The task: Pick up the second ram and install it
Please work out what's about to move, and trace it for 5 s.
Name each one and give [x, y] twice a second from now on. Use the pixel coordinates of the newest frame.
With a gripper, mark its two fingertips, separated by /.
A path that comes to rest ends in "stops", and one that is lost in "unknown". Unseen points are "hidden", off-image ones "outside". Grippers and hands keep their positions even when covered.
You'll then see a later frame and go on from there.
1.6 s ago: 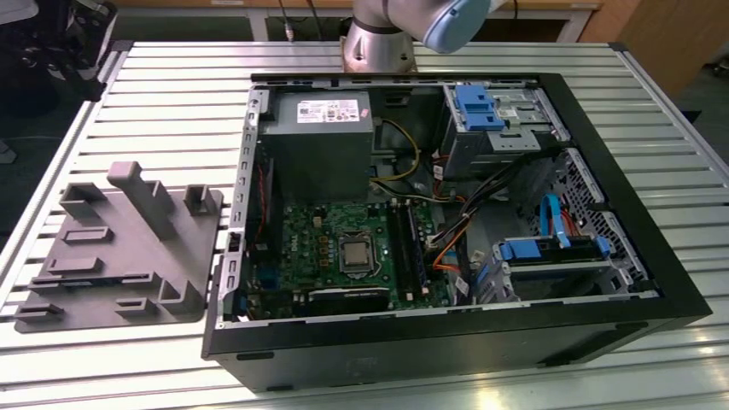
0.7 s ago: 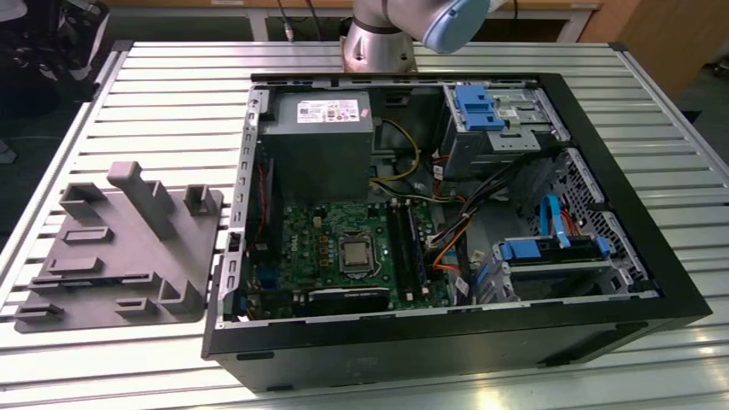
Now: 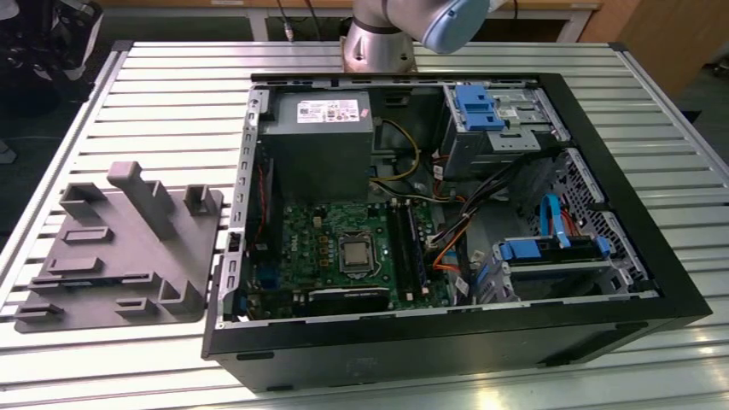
gripper: [83, 101]/[83, 101] [81, 102]/[80, 102] [80, 105]/[79, 105] [79, 107]/[78, 107] [78, 109]/[77, 109] [77, 111]/[77, 111] [76, 112]/[76, 112] [76, 113]/[75, 113] stops

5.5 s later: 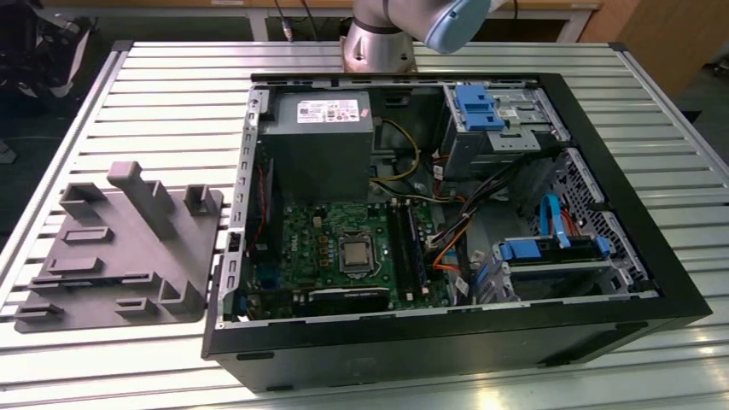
gripper: [71, 118]/[70, 118] [69, 119]/[68, 119] [67, 120]/[66, 120] [65, 120]/[65, 120] [64, 120]/[63, 120] [62, 121]/[62, 121] [61, 121]/[60, 121] [59, 122]/[58, 122] [57, 122]/[56, 122] stops

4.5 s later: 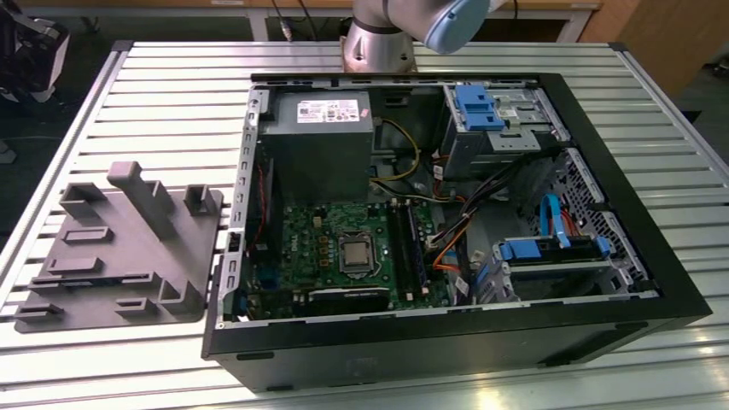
gripper: [54, 123]/[54, 123] [52, 124]/[52, 124] [50, 125]/[50, 125] [49, 127]/[48, 127] [46, 130]/[45, 130] [44, 132]/[44, 132] [43, 134]/[42, 134] [42, 137]/[41, 137] [41, 140]/[41, 140] stops

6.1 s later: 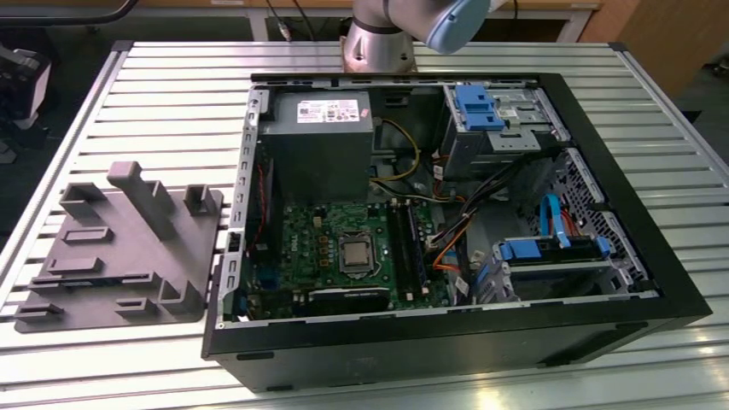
gripper: [39, 149]/[38, 149] [38, 151]/[37, 151] [37, 153]/[36, 153] [36, 155]/[36, 155] [36, 156]/[35, 156] [35, 158]/[34, 158] [35, 161]/[35, 161] [35, 165]/[35, 165] [36, 168]/[35, 168] [36, 171]/[35, 171] [35, 175]/[35, 175]

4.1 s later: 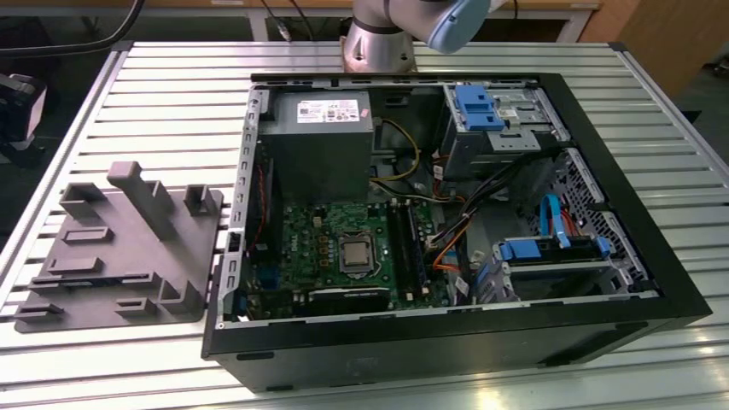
gripper: [36, 169]/[35, 169] [36, 172]/[35, 172] [35, 176]/[35, 176] [35, 179]/[34, 179] [35, 183]/[34, 183] [35, 185]/[34, 185] [35, 188]/[34, 188] [35, 191]/[34, 191] [35, 194]/[35, 194] stops

